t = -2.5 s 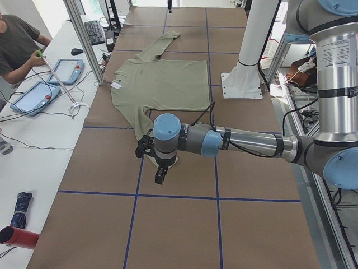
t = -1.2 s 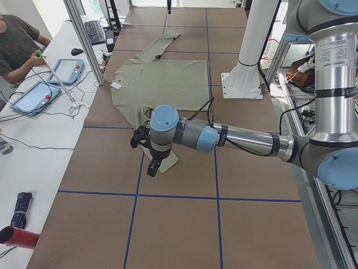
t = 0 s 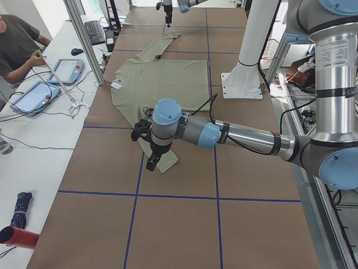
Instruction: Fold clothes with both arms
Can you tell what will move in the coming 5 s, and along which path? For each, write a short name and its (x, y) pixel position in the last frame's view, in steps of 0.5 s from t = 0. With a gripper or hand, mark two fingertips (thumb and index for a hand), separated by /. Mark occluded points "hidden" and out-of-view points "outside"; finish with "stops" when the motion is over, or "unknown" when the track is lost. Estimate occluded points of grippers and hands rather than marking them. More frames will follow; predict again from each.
robot's left gripper: (152, 168)/(162, 151) (152, 167)/(162, 150) (151, 166)/(162, 150) (151, 165)/(161, 148) (151, 165)/(161, 148) (151, 164)/(162, 148) (152, 161)/(162, 145) (151, 158)/(162, 142) (150, 157)/(161, 141) (151, 157)/(161, 141) (151, 160)/(159, 144)
robot's right gripper: (170, 28)/(171, 24) (170, 32)/(172, 28) (170, 32)/(173, 29) (171, 33)/(173, 30) (171, 34)/(173, 31) (172, 33)/(172, 33) (172, 30)/(172, 30) (166, 39)/(166, 39) (153, 61)/(153, 61) (150, 86)/(152, 85) (148, 88)/(154, 85)

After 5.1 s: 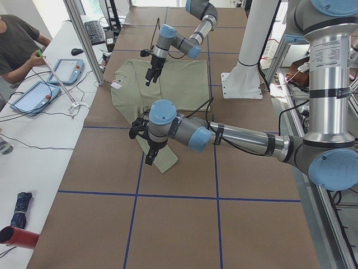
olive green long-sleeve shirt: (157, 95) (157, 95) (157, 95) (157, 95) (157, 95) (157, 95) (158, 93) (158, 90) (159, 86) stops
robot's left gripper: (151, 162)/(159, 145) (149, 175)/(154, 158) (154, 178)/(157, 163) (161, 174)/(164, 162) (164, 174)/(166, 164) (164, 171)/(165, 166) (163, 151)/(164, 151) (157, 101)/(157, 100) (157, 63)/(157, 63) (157, 45)/(157, 45) (157, 48)/(157, 43)
robot's right gripper: (148, 86)/(154, 83) (154, 59)/(160, 57) (160, 39)/(165, 37) (162, 34)/(166, 32) (163, 34)/(167, 32) (163, 34)/(166, 32) (162, 32)/(166, 30) (162, 26)/(166, 23) (164, 20)/(166, 17) (164, 17)/(166, 14) (164, 16)/(166, 14)

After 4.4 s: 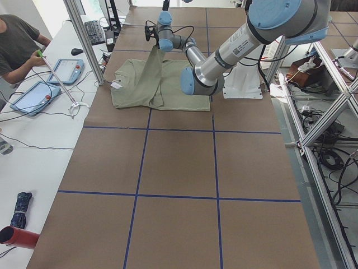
person's hand: (41, 53)/(46, 58) (41, 53)/(46, 58) (41, 53)/(46, 58) (40, 53)/(46, 58) (39, 52)/(46, 58) (39, 52)/(45, 58) (36, 53)/(43, 58) (34, 54)/(39, 58) (35, 53)/(41, 59) (37, 53)/(43, 59) (38, 52)/(45, 58)
robot's left gripper: (157, 46)/(157, 46) (157, 47)/(157, 44) (161, 48)/(160, 37) (168, 59)/(168, 48) (175, 69)/(175, 57) (175, 72)/(175, 61) stops
robot's right gripper: (164, 17)/(166, 15) (164, 16)/(166, 14) (165, 19)/(167, 16) (174, 34)/(178, 31) (195, 53)/(200, 49) (208, 60)/(213, 57) (209, 63)/(214, 59) (205, 61)/(209, 58) (204, 63)/(208, 60) (204, 63)/(207, 61) (205, 61)/(205, 61)

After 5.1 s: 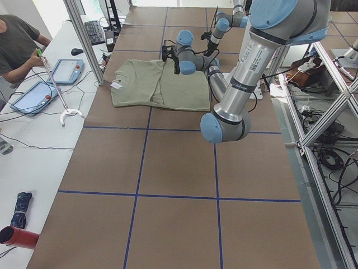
robot's left gripper: (175, 73)/(175, 62) (182, 79)/(180, 69) (199, 90)/(196, 80) (208, 99)/(203, 90) (211, 106)/(206, 99) (213, 109)/(208, 102) (213, 110)/(209, 103) (212, 110)/(208, 104) (211, 111)/(208, 105) (210, 111)/(208, 107) (209, 109)/(209, 109)

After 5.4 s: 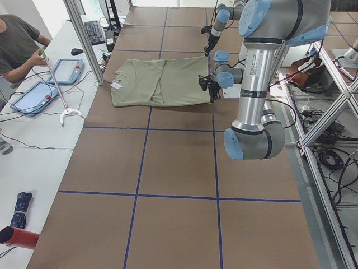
olive green long-sleeve shirt: (161, 82) (172, 81) (170, 82) (163, 83) (155, 84) (151, 84) stops
robot's left gripper: (212, 102)/(212, 102) (225, 91)/(225, 90) (219, 85)/(219, 84) (188, 85)/(188, 85) (154, 95)/(154, 94) (135, 106)/(135, 106) (132, 107)/(132, 107) (131, 109)/(131, 108) (132, 115)/(132, 108) (134, 115)/(134, 108) (135, 115)/(135, 108)
robot's right gripper: (207, 56)/(207, 56) (215, 51)/(216, 51) (209, 47)/(210, 47) (186, 46)/(186, 46) (160, 49)/(161, 49) (147, 54)/(147, 54) (145, 55)/(145, 55) (145, 56)/(145, 55) (148, 56)/(151, 52) (168, 58)/(173, 55) (176, 62)/(181, 59)

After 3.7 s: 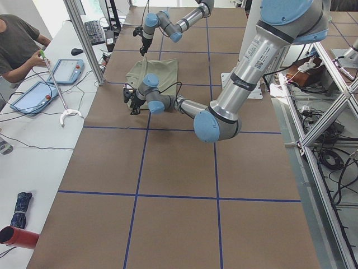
olive green long-sleeve shirt: (151, 84) (151, 84) (151, 84) (151, 84) (151, 84) (151, 84) (166, 79) (185, 73) (189, 73) (192, 72) (192, 72)
robot's left gripper: (132, 113)/(131, 109) (133, 114)/(133, 107) (135, 115)/(134, 108) (135, 115)/(135, 108) (135, 116)/(135, 109) (135, 117)/(135, 110) (139, 111)/(139, 104) (154, 104)/(153, 95) (169, 96)/(166, 86) (182, 100)/(178, 92) (186, 101)/(182, 94)
robot's right gripper: (144, 56)/(146, 54) (158, 57)/(162, 53) (174, 60)/(179, 57) (176, 63)/(181, 60) (177, 62)/(178, 61) (178, 60)/(178, 60) (194, 56)/(194, 56) (224, 56)/(224, 56) (226, 57)/(229, 53) (200, 52)/(206, 47) (192, 49)/(198, 44)

